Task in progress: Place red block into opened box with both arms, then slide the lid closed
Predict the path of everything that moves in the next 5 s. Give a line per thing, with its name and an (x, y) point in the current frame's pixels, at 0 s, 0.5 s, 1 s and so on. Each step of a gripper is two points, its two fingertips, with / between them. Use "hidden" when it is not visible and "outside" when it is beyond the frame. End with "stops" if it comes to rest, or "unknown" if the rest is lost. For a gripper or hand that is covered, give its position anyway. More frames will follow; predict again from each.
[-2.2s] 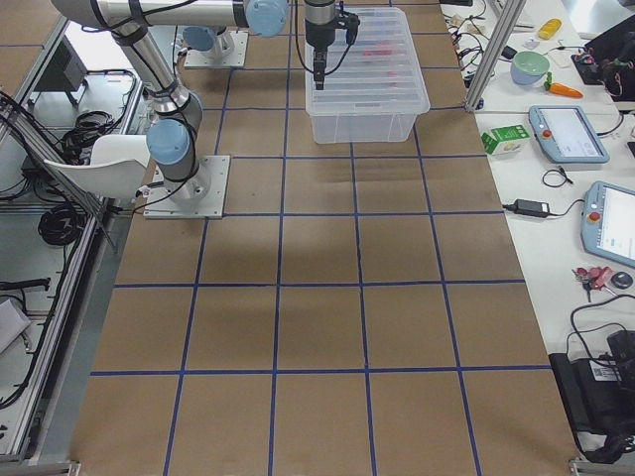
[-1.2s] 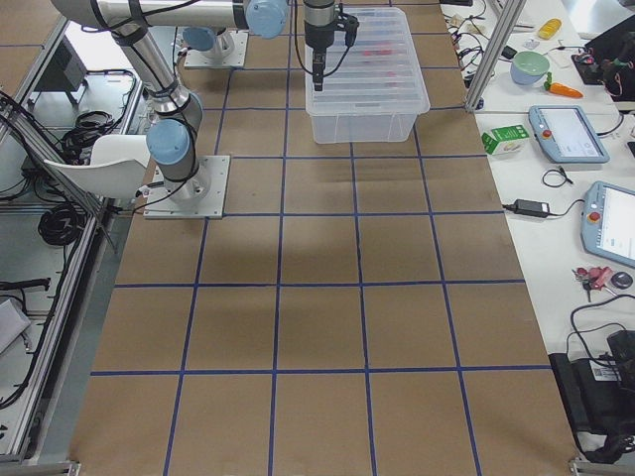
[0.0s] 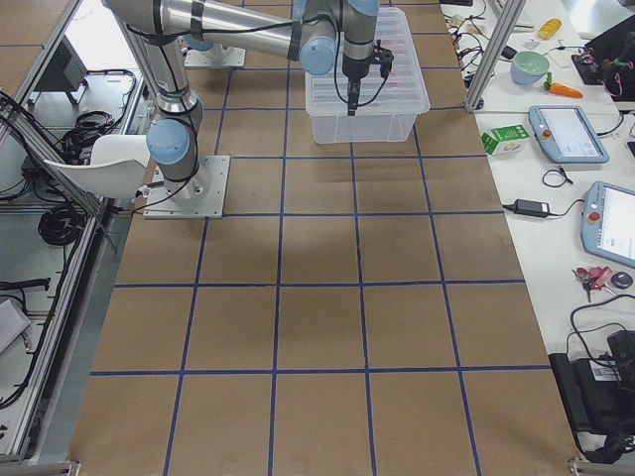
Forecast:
clear plastic box lid: (362, 59) (362, 59) (362, 59) (363, 63) (365, 70) (366, 77) (368, 84) (369, 90) (370, 96) (370, 99) (371, 102)
robot's left gripper: outside outside outside outside outside outside outside outside outside/(345, 7) (345, 6)/(342, 16) (344, 13)/(342, 22)
robot's right gripper: (352, 94)/(351, 114) (358, 101)/(357, 121) (359, 107)/(358, 126) (360, 112)/(359, 131) (362, 119)/(360, 138) (365, 132)/(361, 152) (366, 141)/(363, 161) (367, 148)/(365, 168) (369, 152)/(368, 172) (369, 158)/(369, 179) (369, 161)/(369, 182)

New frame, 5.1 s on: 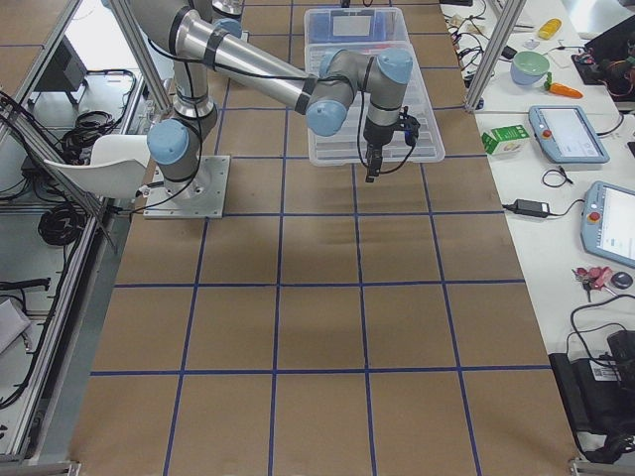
robot's left gripper: (344, 14)/(342, 22) (344, 17)/(343, 21) outside/(344, 2) outside outside (345, 14)/(345, 18) (340, 31)/(340, 35) (337, 44)/(337, 49) (335, 52)/(335, 57) (336, 51)/(337, 58) (342, 32)/(343, 44)
robot's right gripper: (369, 161)/(369, 182) (372, 146)/(373, 168) (371, 129)/(371, 151) (367, 131)/(369, 154) (366, 133)/(368, 155) (365, 135)/(367, 157) (361, 140)/(363, 163) (361, 142)/(363, 166) stops

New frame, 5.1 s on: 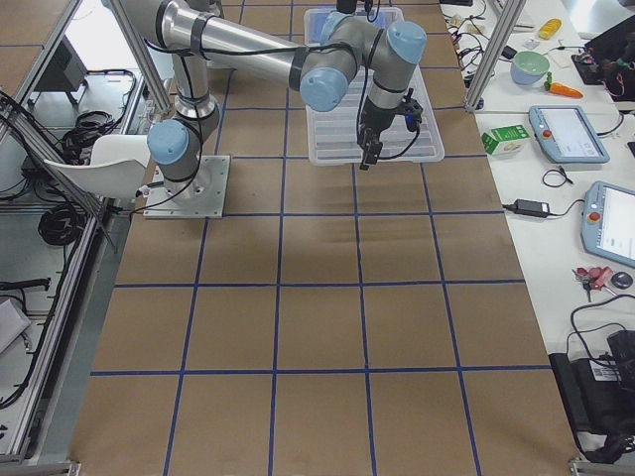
clear plastic box lid: (371, 102) (371, 102) (371, 102) (371, 102) (371, 100) (370, 97) (369, 92) (367, 80) (365, 68) (363, 61) (362, 59)
robot's left gripper: (343, 27)/(343, 39) outside/(342, 5) outside outside stops
robot's right gripper: (361, 146)/(364, 169) (361, 163)/(363, 188) (362, 171)/(361, 196) (358, 175)/(356, 198) (359, 170)/(358, 194) (359, 164)/(359, 187) (358, 151)/(359, 173) (358, 139)/(357, 159) (356, 126)/(354, 146) (356, 119)/(353, 138) (355, 116)/(352, 135)

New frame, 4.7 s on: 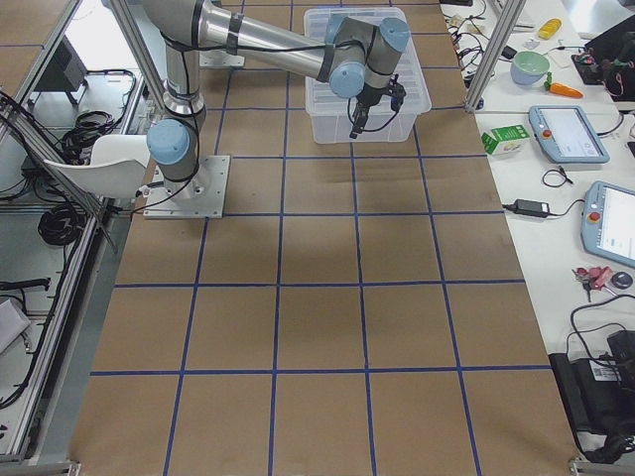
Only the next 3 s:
robot's right gripper: (355, 117)/(352, 136) (355, 116)/(352, 135) (355, 100)/(353, 120) (350, 81)/(347, 101) (343, 68)/(342, 87) stops

